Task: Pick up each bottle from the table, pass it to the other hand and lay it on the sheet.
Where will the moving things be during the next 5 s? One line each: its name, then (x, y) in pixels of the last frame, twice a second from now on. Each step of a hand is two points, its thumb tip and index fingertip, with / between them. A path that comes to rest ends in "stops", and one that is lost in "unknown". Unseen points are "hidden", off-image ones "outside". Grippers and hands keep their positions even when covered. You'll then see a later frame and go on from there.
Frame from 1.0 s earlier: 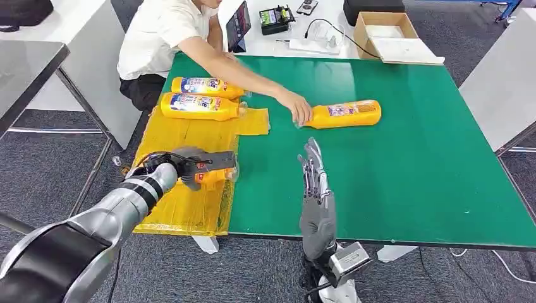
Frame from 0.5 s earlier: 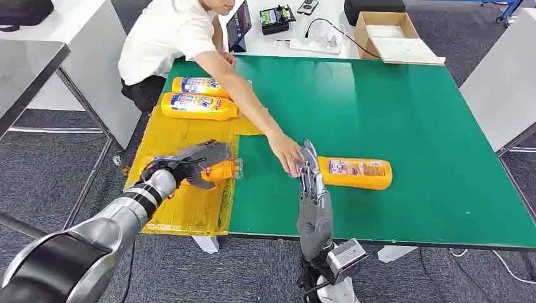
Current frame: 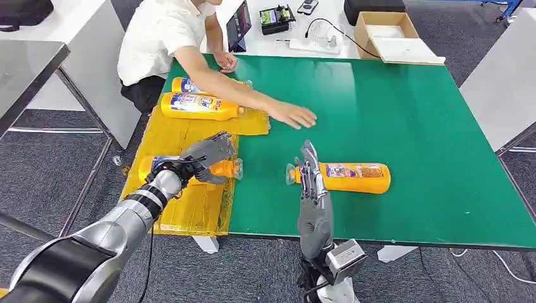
orange detergent bottle: (190, 169) (190, 169) (190, 169) (190, 169) (190, 169) (190, 169) (193, 153) (197, 134) stops
left robot hand: (225, 181)/(229, 135) (220, 180)/(197, 133) (218, 182)/(173, 132) (226, 190)/(182, 133) (234, 197)/(191, 133) (246, 199)/(206, 130) (251, 200)/(213, 129) (255, 201)/(218, 127) (260, 200)/(225, 128) (262, 202)/(228, 131) (255, 201)/(220, 140)
right robot hand: (303, 221)/(307, 141) (308, 233)/(346, 156) (317, 239)/(377, 166) (341, 221)/(381, 161) (358, 205)/(381, 158) (349, 195)/(365, 159) (344, 193)/(357, 156) (339, 192)/(352, 153) (343, 191)/(355, 155) (344, 191)/(356, 160) (342, 194)/(356, 165)
human hand on the left: (308, 109)/(317, 117) (235, 49)/(243, 52) (177, 2)/(184, 1) (177, 2)/(185, 3) (176, 3)/(184, 4) (170, 3)/(178, 1) (174, 54)/(180, 57) (180, 117)/(183, 129) (171, 21)/(177, 21) (174, 3)/(184, 3) (178, 3)/(188, 5)

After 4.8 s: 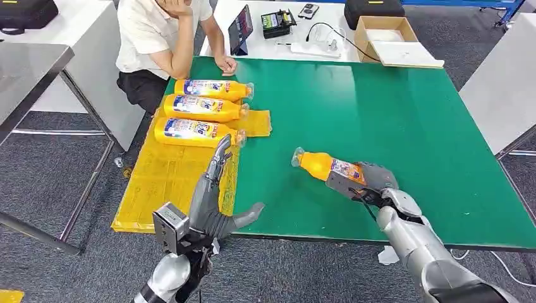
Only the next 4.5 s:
orange detergent bottle: (341, 172) (336, 168) (289, 176) (268, 180) (251, 188) (237, 188) (224, 183) (212, 177) (203, 169) (197, 162)
left robot hand: (263, 204)/(229, 134) (242, 197)/(206, 148) (257, 210)/(231, 158) (265, 213)/(233, 162) (267, 210)/(238, 159) (260, 202)/(231, 158) (251, 192)/(213, 162) (240, 184)/(199, 163) (224, 183)/(204, 148) (214, 177)/(204, 141)
right robot hand: (345, 192)/(356, 163) (338, 197)/(356, 168) (290, 208)/(308, 172) (273, 215)/(287, 175) (262, 223)/(274, 180) (258, 232)/(266, 180) (258, 242)/(259, 178) (265, 248)/(258, 174) (301, 239)/(279, 159) (298, 237)/(276, 154)
human hand on the left: (178, 3)/(189, 5) (177, 3)/(187, 6) (178, 3)/(188, 5) (180, 3)/(188, 4) (182, 3)/(188, 2) (195, 18)/(201, 18) (214, 43)/(222, 45) (229, 63)/(238, 68) stops

